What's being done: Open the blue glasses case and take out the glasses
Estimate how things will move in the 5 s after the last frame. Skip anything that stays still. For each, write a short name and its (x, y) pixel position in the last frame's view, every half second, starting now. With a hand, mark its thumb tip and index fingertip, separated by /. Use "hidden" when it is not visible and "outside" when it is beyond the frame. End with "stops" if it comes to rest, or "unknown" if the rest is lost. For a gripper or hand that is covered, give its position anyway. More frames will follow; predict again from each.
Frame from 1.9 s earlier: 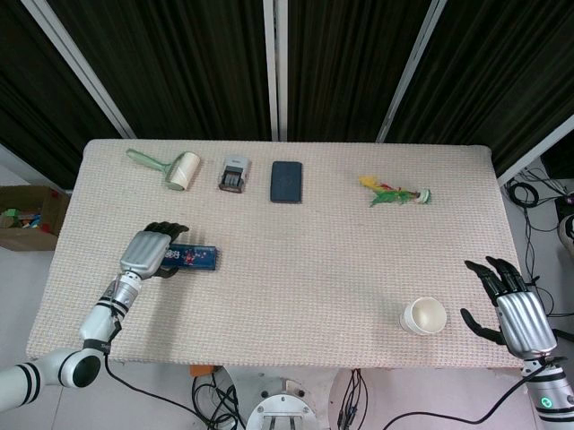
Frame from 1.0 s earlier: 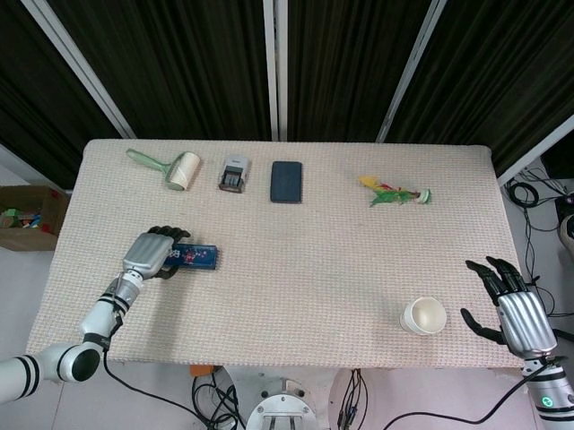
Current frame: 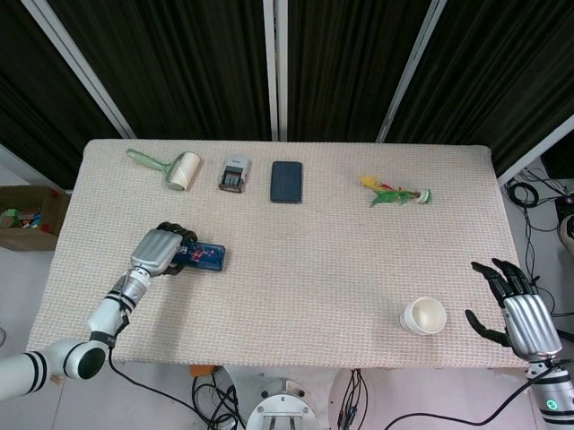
blue glasses case: (193, 254) (195, 251) (196, 242) (196, 240) (204, 236) (234, 231) (247, 229) (247, 229) (247, 229) (230, 240) (214, 242)
thin-framed round glasses: hidden hidden (193, 253) (193, 253) (197, 247) (223, 238) (235, 235) (235, 235) (235, 235) (218, 235) (207, 231)
left robot hand: (183, 265)/(196, 239) (183, 257)/(198, 233) (173, 238)/(183, 210) (161, 276)/(173, 221) (169, 253)/(179, 198) (202, 240)/(213, 184) (225, 244)/(242, 196) (242, 257)/(247, 238) (242, 263)/(243, 249) (209, 262)/(208, 246) (198, 239)/(197, 223)

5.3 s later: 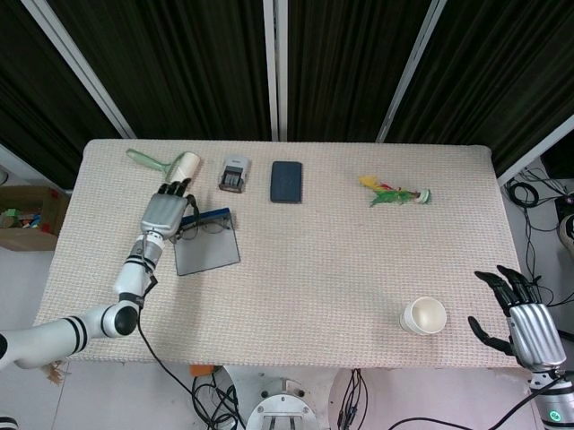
blue glasses case: (205, 242) (208, 247) (209, 250) (209, 250) (209, 250) (209, 250) (210, 247) (215, 239) (215, 229) (217, 227) (221, 222)
thin-framed round glasses: (202, 228) (208, 233) (212, 236) (212, 236) (212, 236) (212, 236) (212, 233) (215, 226) (213, 231) (213, 237) (214, 237)
left robot hand: (196, 222)/(196, 206) (220, 233)/(222, 219) (216, 237)/(222, 218) (208, 233)/(217, 214) (209, 231)/(217, 217) (210, 229)/(216, 219) (210, 226)/(216, 216) (213, 218)/(218, 207) (212, 212)/(217, 200) (215, 210)/(220, 193) (210, 212)/(216, 185)

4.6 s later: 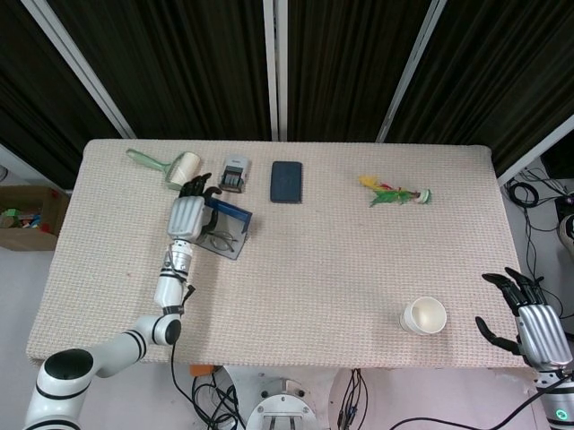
thin-framed round glasses: (213, 238) (214, 236) (214, 236) (214, 236) (214, 238) (214, 241) (213, 277) (246, 299) (261, 301) stops
left robot hand: (215, 210)/(221, 192) (208, 213)/(214, 183) (209, 231)/(214, 213) (210, 238)/(214, 228) (211, 237)/(213, 229) (212, 241)/(213, 232) (215, 274)/(218, 265) (248, 294)/(253, 285) (238, 281)/(250, 252) (156, 276)/(160, 239) (78, 275)/(74, 236)

